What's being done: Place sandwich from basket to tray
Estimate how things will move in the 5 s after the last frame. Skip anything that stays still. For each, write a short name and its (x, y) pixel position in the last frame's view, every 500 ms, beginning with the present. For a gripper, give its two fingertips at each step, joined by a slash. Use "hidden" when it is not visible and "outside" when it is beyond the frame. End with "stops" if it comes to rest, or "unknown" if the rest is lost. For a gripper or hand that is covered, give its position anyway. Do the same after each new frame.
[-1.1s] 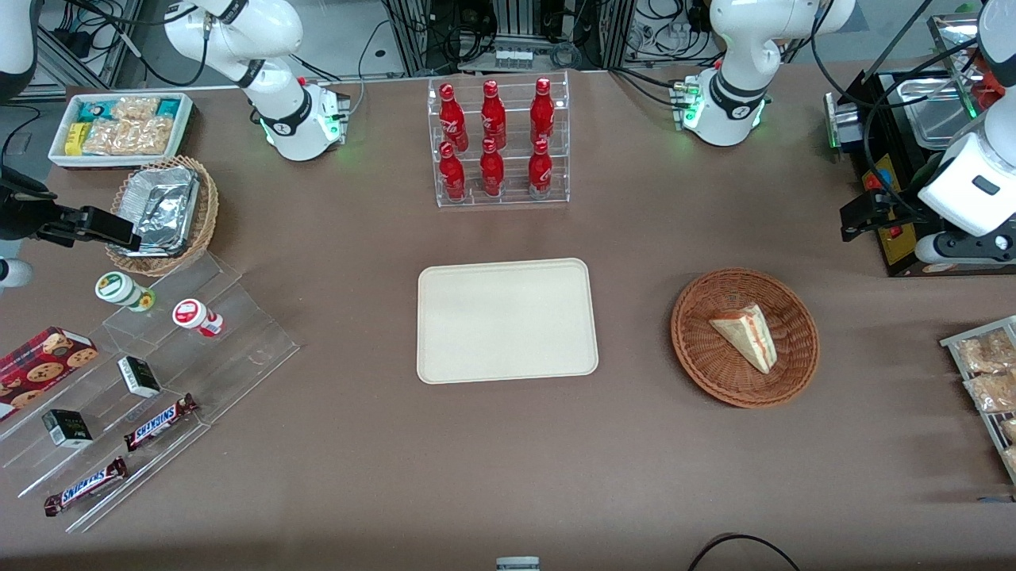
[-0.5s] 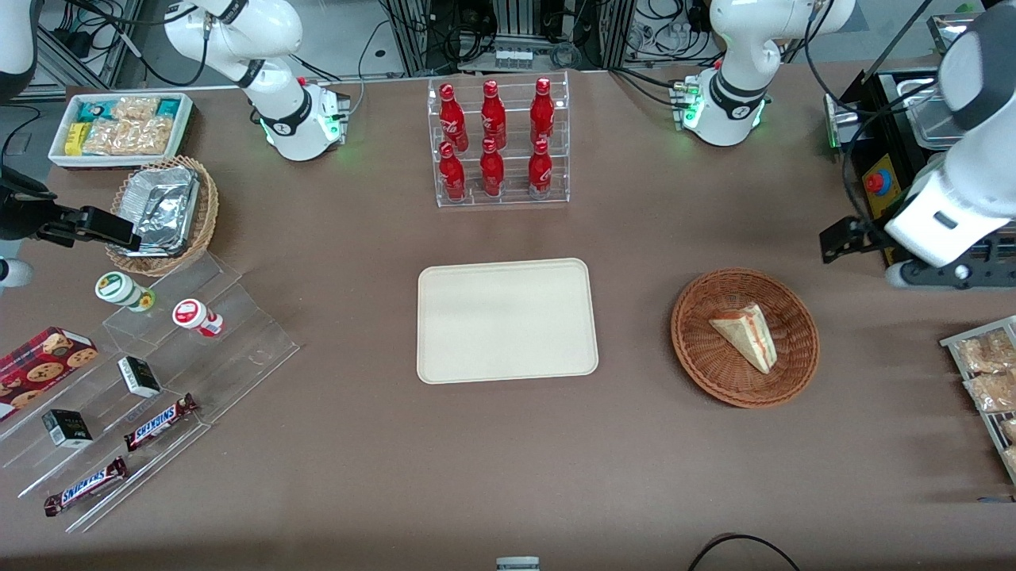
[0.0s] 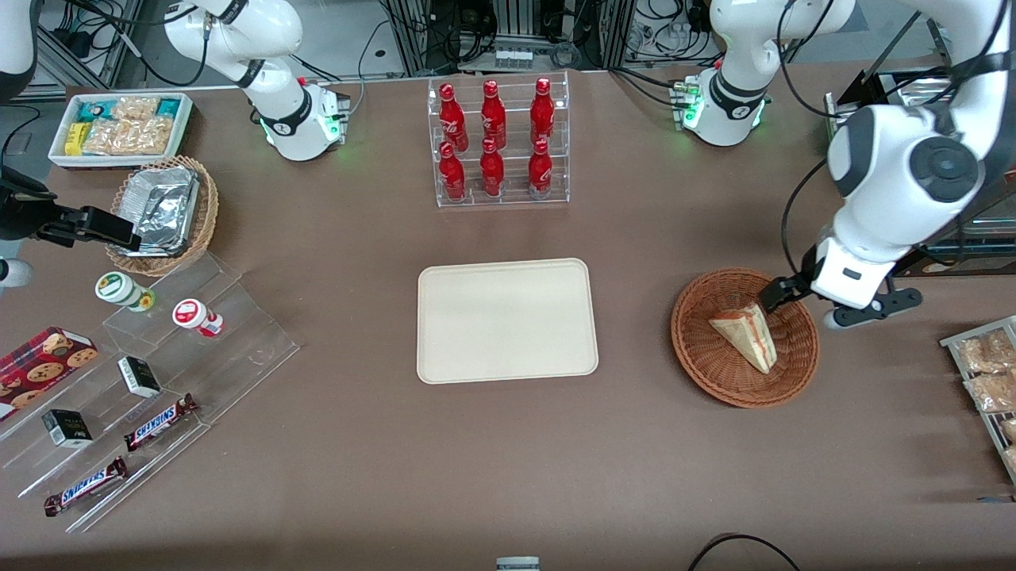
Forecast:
triangular sandwich: (748, 336) (748, 336) (748, 336) (748, 336) (748, 336) (748, 336) (715, 328) (626, 322) (551, 320) (502, 317) (498, 314)
gripper: (769, 309)/(817, 295) (752, 311)/(788, 287) (739, 324)/(771, 300) (732, 331)/(763, 306) (737, 327)/(750, 317) (752, 324)/(759, 319) (712, 303)/(720, 299) (612, 290)/(621, 288) (526, 291)/(535, 291) (496, 297)/(504, 296) (491, 295)/(506, 295)

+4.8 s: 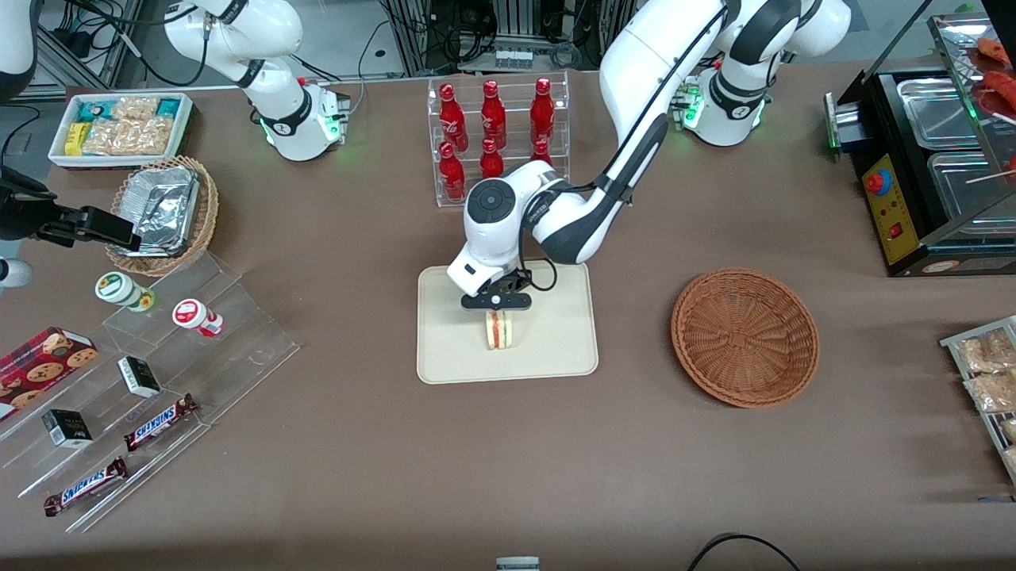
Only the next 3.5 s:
gripper: (494, 295)/(503, 295) (480, 297)/(514, 296) (484, 306)/(530, 295) (567, 306)/(614, 282) (699, 277)/(753, 257) (795, 255)/(855, 247) (835, 233)/(897, 229) (854, 241)/(921, 240)

